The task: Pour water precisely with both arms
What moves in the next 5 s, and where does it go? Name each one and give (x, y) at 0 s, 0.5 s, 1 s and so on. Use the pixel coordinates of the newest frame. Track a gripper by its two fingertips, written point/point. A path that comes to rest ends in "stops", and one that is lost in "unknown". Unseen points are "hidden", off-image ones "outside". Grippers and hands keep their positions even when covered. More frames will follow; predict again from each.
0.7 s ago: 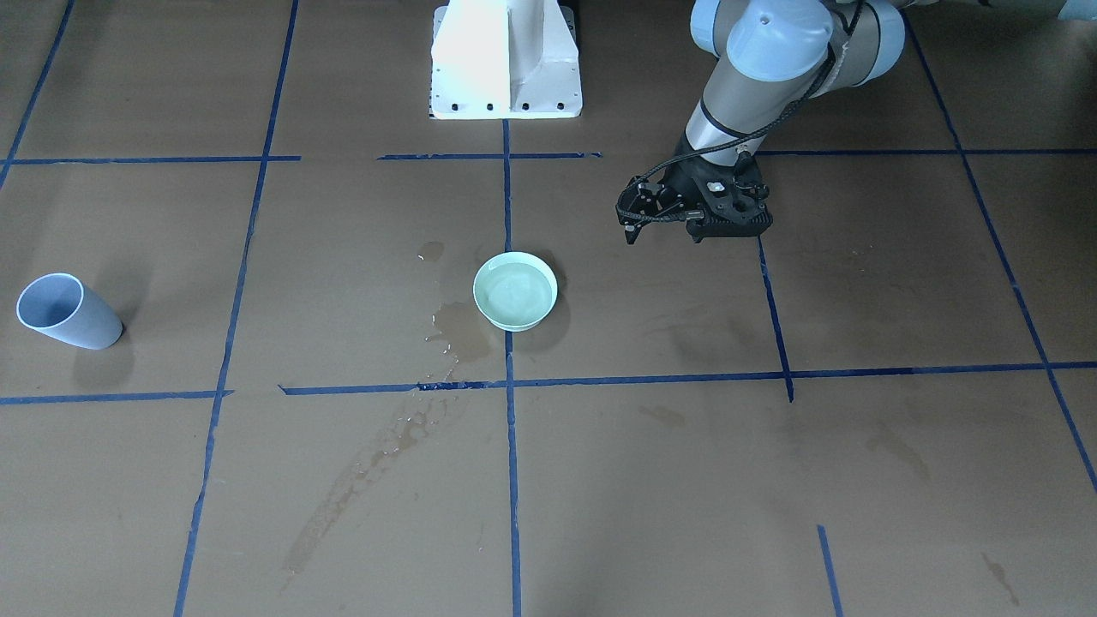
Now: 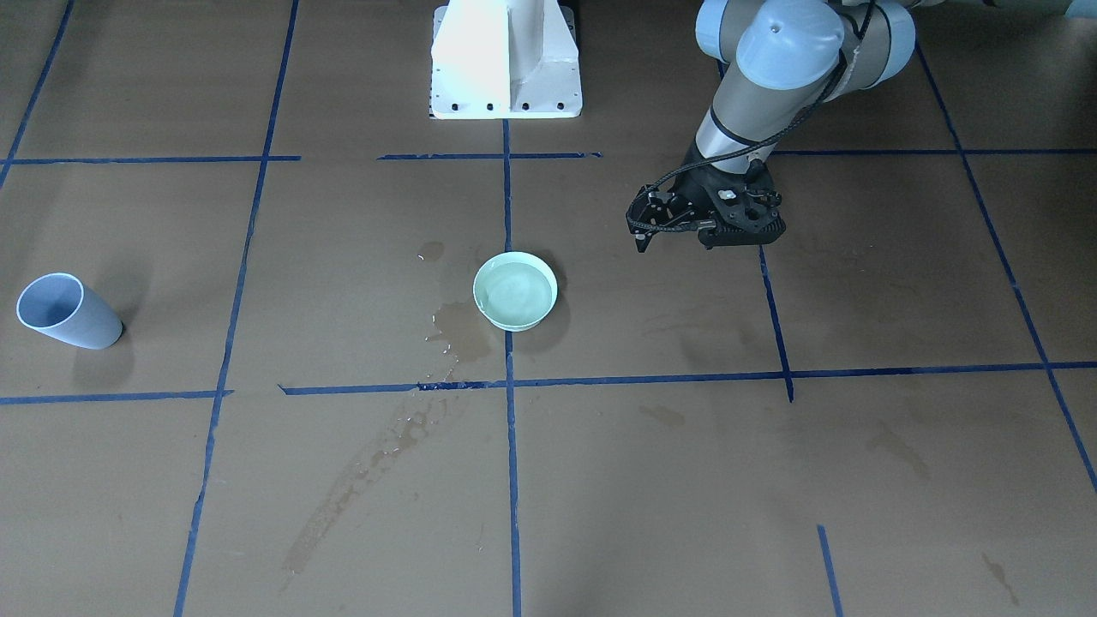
pale green bowl: (516, 291) (516, 291) (516, 291) (516, 291) (516, 291) (516, 291) (583, 283) (652, 275) (739, 269) (872, 269) (927, 275)
robot's left gripper: (700, 247)/(638, 250) (645, 253)/(587, 261) (592, 266)/(537, 277) (575, 274)/(525, 286) (557, 284)/(539, 288) (548, 286)/(547, 286) (553, 286)/(552, 286) (627, 270)/(626, 270) (776, 271)/(775, 271) (930, 275)/(929, 275) (966, 280)/(965, 279)

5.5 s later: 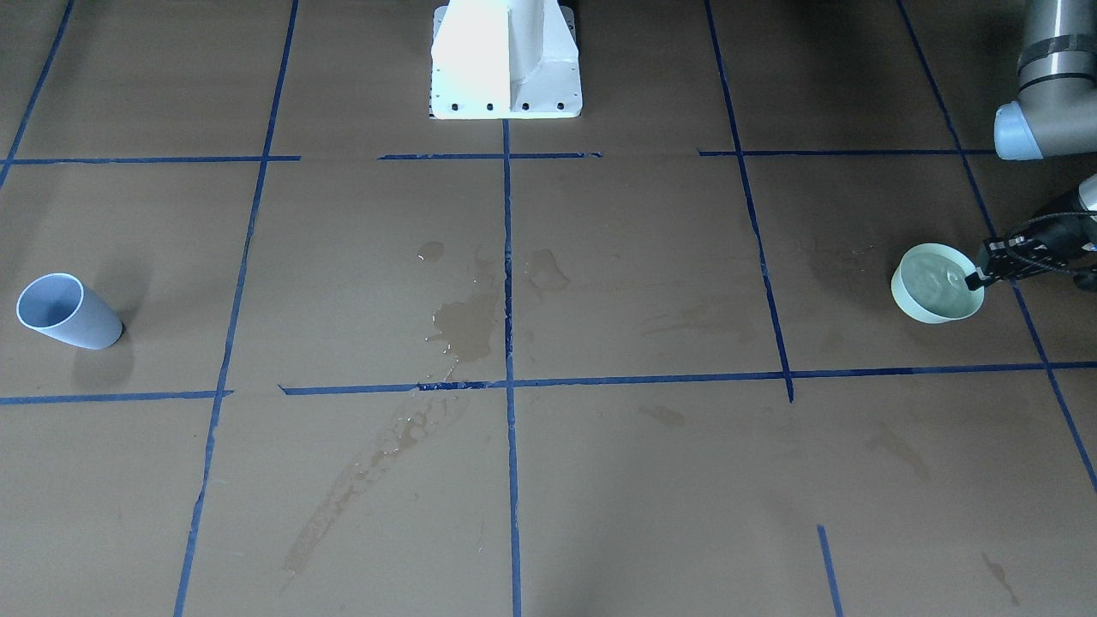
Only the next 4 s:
pale green bowl: (938, 284) (921, 281) (904, 278) (893, 276) stops
robot's left gripper: (969, 287)/(968, 286) (951, 285)/(950, 285) (930, 282)/(929, 282) (924, 281)/(921, 281) (935, 282)/(909, 278) (971, 289)/(921, 279) (1073, 287)/(1012, 274) outside outside

